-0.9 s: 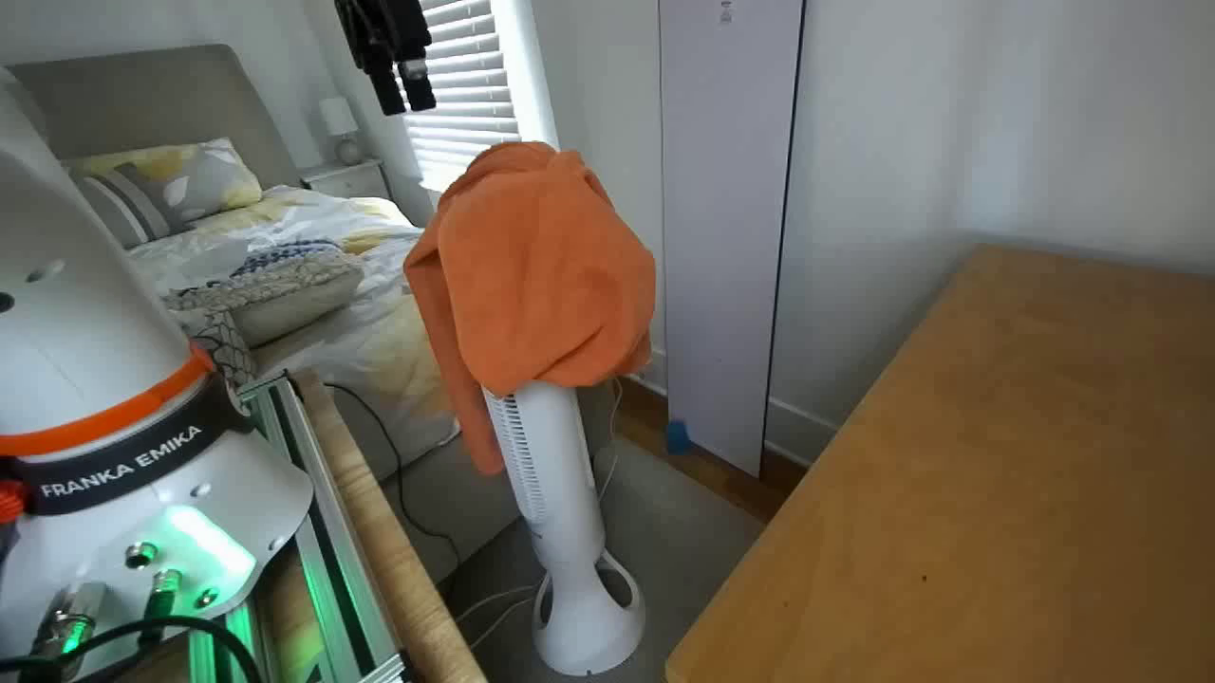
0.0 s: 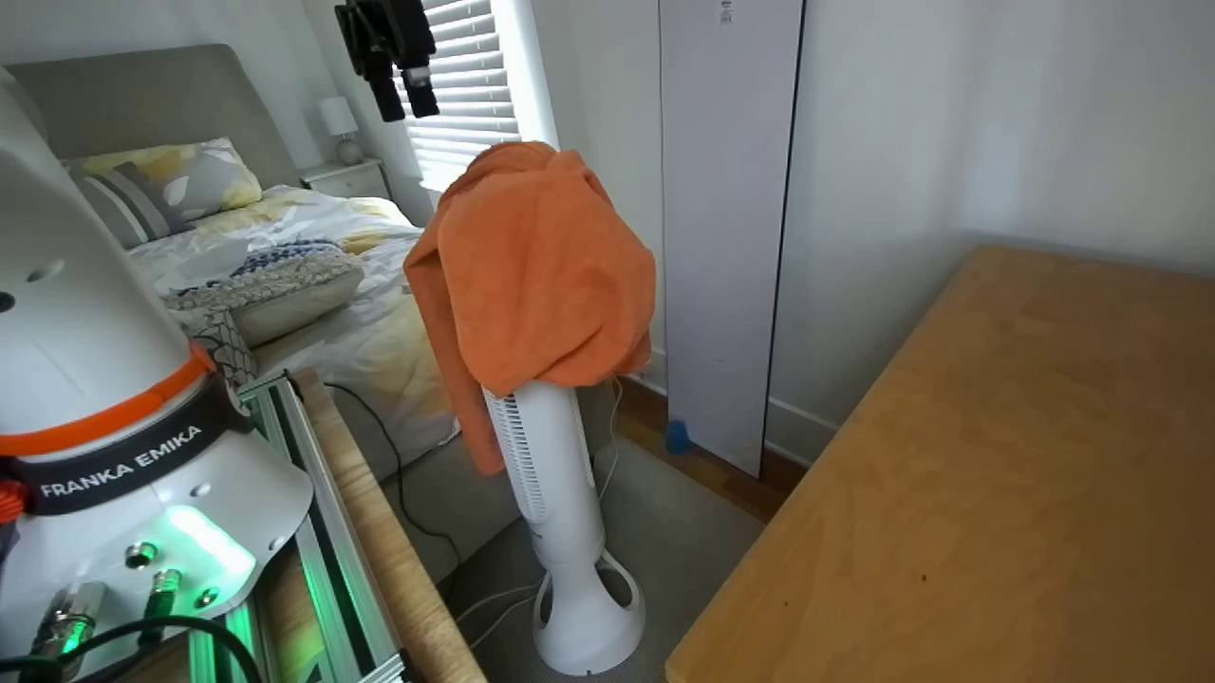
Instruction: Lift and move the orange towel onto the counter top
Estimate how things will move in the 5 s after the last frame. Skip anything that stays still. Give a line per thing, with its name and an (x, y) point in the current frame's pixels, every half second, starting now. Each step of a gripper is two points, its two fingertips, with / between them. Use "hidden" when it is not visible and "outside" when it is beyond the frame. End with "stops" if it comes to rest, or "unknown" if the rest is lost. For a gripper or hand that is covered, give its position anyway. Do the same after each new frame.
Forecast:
orange towel: (530, 279) (530, 279) (530, 279) (531, 278) (535, 277) (534, 269) (533, 225) (520, 134) (500, 63) (515, 54) (615, 28)
gripper: (431, 119)/(400, 124) (480, 131)/(427, 137) (527, 129)/(460, 140) (542, 139)/(471, 147) (560, 153)/(497, 163) (544, 154)/(516, 158) (511, 114)/(503, 116) outside outside outside outside

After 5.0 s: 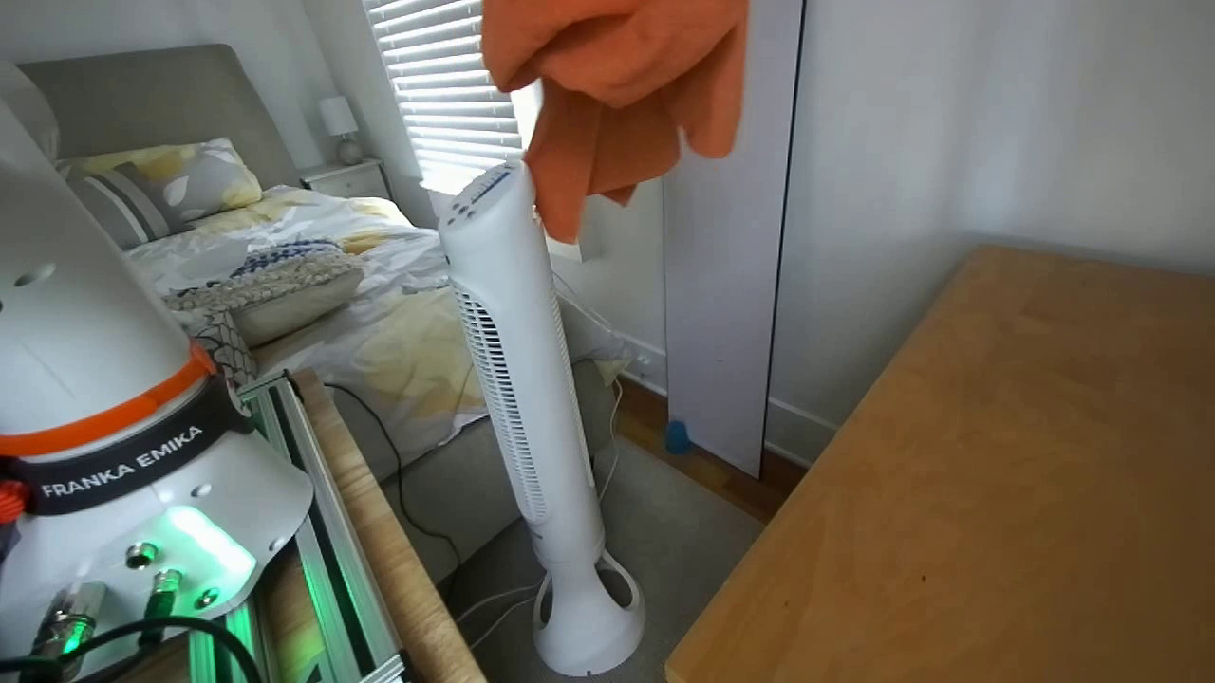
orange towel: (615, 28) (907, 2) (1061, 31) (1205, 64) (1206, 180) (1195, 302) (1183, 415) (1158, 471) (1147, 501) stops
gripper: outside outside outside outside outside outside outside outside (1172, 22)/(1048, 45) (888, 78)/(805, 89) (815, 84)/(739, 94)

